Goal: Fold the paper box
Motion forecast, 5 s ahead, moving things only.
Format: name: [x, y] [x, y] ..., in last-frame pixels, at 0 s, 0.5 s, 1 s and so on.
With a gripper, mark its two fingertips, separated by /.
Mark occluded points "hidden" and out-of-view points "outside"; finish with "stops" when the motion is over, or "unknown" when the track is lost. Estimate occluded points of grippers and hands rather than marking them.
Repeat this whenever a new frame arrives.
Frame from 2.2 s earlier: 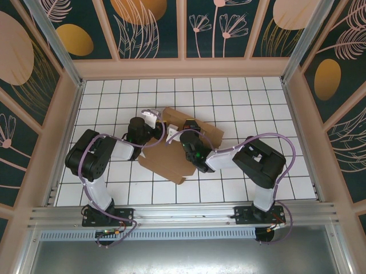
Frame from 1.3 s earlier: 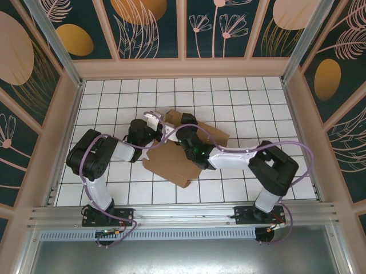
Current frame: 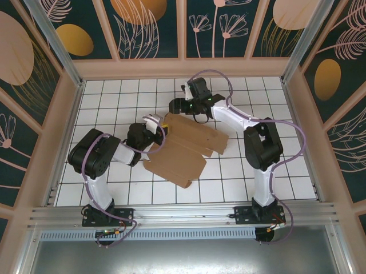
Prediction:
robot's right gripper: [171, 108]/[184, 108] [170, 112]/[180, 112] [169, 113]/[178, 112] [167, 116]/[176, 113] stops

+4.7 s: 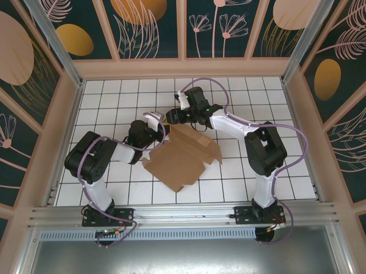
brown cardboard box: [182, 155] [183, 155] [183, 156] [184, 156] [184, 156] [184, 150] [186, 142] [185, 126] [184, 116] stops
robot's left gripper: [169, 123]/[169, 123] [165, 120]/[171, 123] [166, 123]/[171, 126] [167, 127]/[171, 129] [171, 129]/[171, 129] [169, 126]/[169, 126] [164, 120]/[164, 120] [162, 113]/[162, 113] [163, 108]/[163, 108] stops
robot's right gripper: [168, 118]/[177, 116] [168, 118]/[177, 116] [169, 119]/[178, 117] [169, 119]/[178, 117] [169, 119]/[179, 117] [177, 117]/[190, 114] [205, 100]/[219, 100] [234, 111]/[245, 116] [227, 113]/[230, 116] [210, 107]/[212, 109] [202, 106]/[203, 107]

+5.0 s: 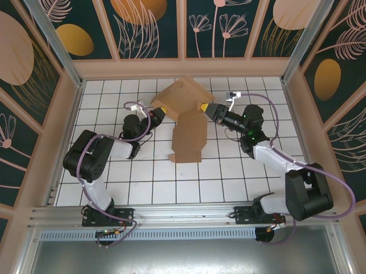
brown cardboard box: [184, 116] [184, 118] [184, 119] [182, 117] [178, 117] [174, 119] [173, 120] [173, 120] [176, 124] [179, 129] [179, 131]
robot's left gripper: [165, 109]/[165, 109] [163, 109]/[163, 109] [163, 109]/[163, 109] [160, 110]/[160, 110] [152, 110]/[152, 110] [147, 112]/[147, 112] [146, 113]/[146, 113] [146, 113]/[146, 113] [146, 115]/[146, 115] [152, 116]/[152, 116] [154, 117]/[154, 117]
robot's right gripper: [202, 106]/[204, 107] [203, 108]/[203, 109] [203, 110]/[204, 111] [209, 102]/[218, 106] [191, 82]/[203, 84] [171, 84]/[181, 85] [171, 90]/[176, 90] [171, 90]/[175, 91] [175, 92]/[184, 93] [221, 80]/[228, 82] [202, 101]/[208, 100]

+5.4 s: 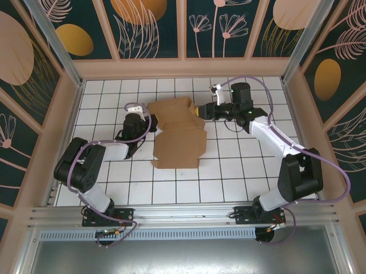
robot's right gripper: [196, 111]/[200, 109] [190, 114]/[196, 111] [190, 111]/[195, 109] [195, 108]/[195, 108] [193, 108]/[196, 106] [191, 106]/[196, 103] [196, 104]/[196, 104] [196, 104]/[196, 104] [195, 104]/[197, 103] [191, 106]/[200, 101] [192, 99]/[208, 93]

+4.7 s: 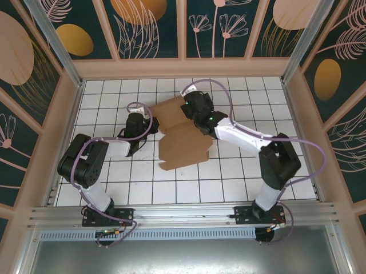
brown cardboard box: [181, 131] [181, 131] [181, 131] [182, 131] [182, 132] [181, 133] [177, 138] [173, 141] [173, 135] stops
robot's left gripper: [156, 120]/[156, 120] [157, 119]/[157, 119] [157, 120]/[157, 120] [157, 119]/[157, 119] [158, 119]/[158, 119] [159, 118]/[159, 118] [160, 110]/[160, 110] [156, 127]/[156, 127] [151, 125]/[168, 128] [124, 109]/[143, 105] [108, 120]/[127, 112]
robot's right gripper: [189, 104]/[203, 97] [197, 98]/[213, 93] [189, 102]/[204, 96] [195, 101]/[200, 98] [194, 101]/[199, 98] [184, 106]/[202, 97] [208, 101]/[227, 98] [207, 106]/[225, 103] [202, 110]/[219, 106] [185, 114]/[199, 106] [172, 119]/[184, 112]

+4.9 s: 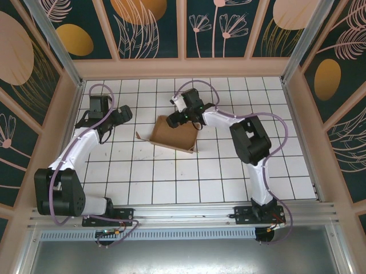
brown cardboard box: [173, 134] [180, 128] [187, 123] [176, 119] [164, 115] [161, 115] [162, 114] [173, 109] [175, 110] [177, 110] [179, 111]
robot's left gripper: [108, 120]/[126, 112] [111, 119]/[129, 111] [117, 121]/[134, 114] [118, 121]/[135, 114] [108, 123]/[125, 114] [118, 136]/[134, 126] [132, 146]/[148, 136] [133, 140]/[150, 131] [139, 136]/[156, 128] [141, 116]/[159, 112] [142, 82]/[153, 84]
robot's right gripper: [170, 120]/[182, 112] [195, 117]/[208, 114] [219, 118]/[234, 119] [214, 136]/[227, 136] [174, 146]/[187, 139] [191, 116]/[201, 112] [188, 118]/[190, 117] [197, 124]/[197, 123] [198, 129]/[205, 129] [210, 109]/[223, 109] [210, 108]/[222, 107]

